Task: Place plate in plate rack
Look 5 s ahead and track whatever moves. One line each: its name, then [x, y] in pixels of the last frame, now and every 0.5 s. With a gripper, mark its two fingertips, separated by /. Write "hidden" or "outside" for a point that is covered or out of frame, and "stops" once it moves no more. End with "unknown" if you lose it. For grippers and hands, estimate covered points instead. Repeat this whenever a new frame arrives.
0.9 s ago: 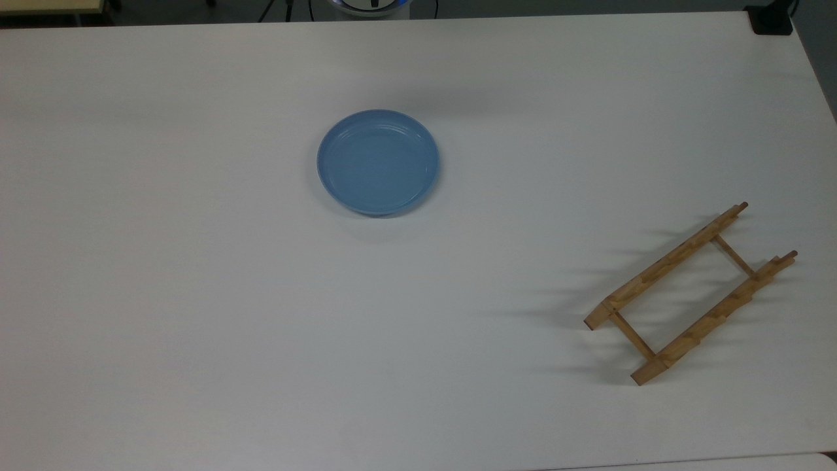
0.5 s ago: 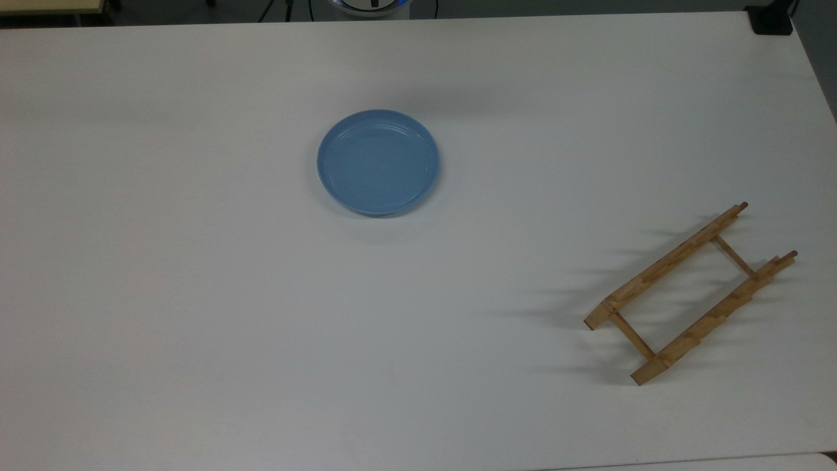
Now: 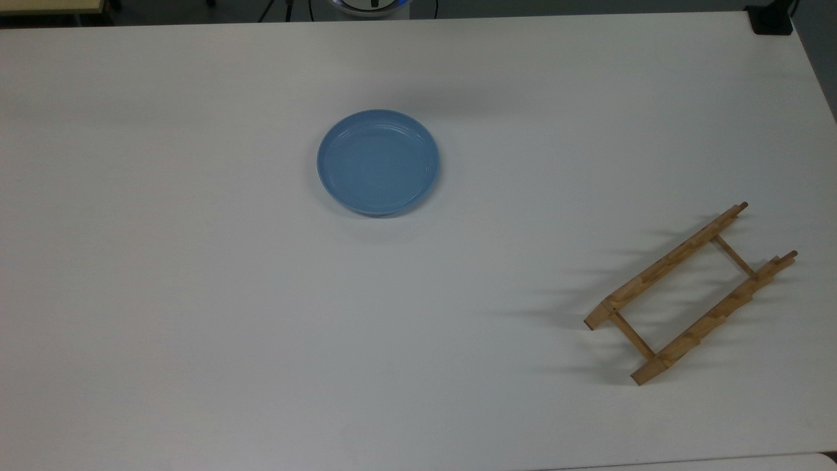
blue plate: [378, 162] [378, 162] [378, 162] [378, 162] [378, 162] [378, 162] [383, 181] [383, 194] [386, 195] [450, 189] [543, 189]
gripper: [294, 1]/[371, 4] outside [258, 27]/[329, 19] [263, 118]/[325, 111] [278, 155]/[335, 147] [307, 190]/[354, 184] [318, 197]/[347, 195] [322, 192]/[329, 192] [314, 179]/[318, 179] [354, 165]/[358, 165] [460, 132]/[464, 134]

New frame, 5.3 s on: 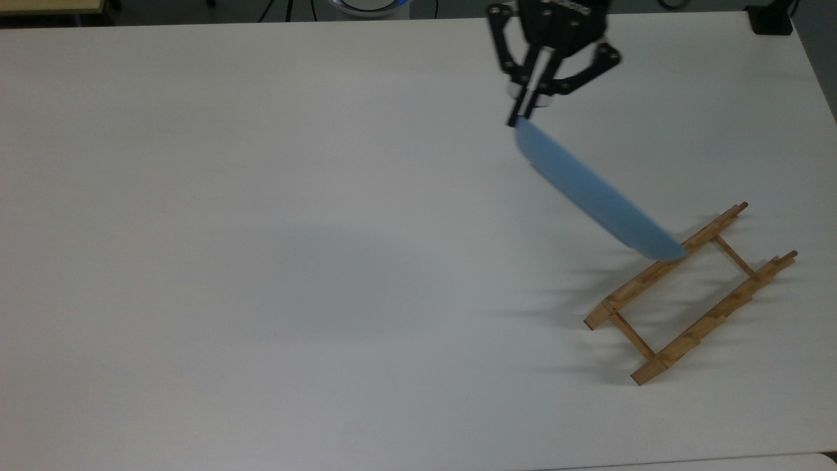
blue plate: [599, 191] [670, 219] [685, 244] [687, 257] [708, 273] [727, 272] [726, 277] [709, 290] [689, 301] stops
gripper: [513, 125]/[518, 127] [584, 156]/[588, 159] [608, 188]/[612, 190] [605, 201]/[609, 203] [629, 221]/[633, 223] [645, 223]/[649, 225] [643, 218]/[648, 220] [642, 236]/[646, 238] [618, 220]/[669, 245] [602, 149]/[678, 185] [519, 26]/[589, 67]

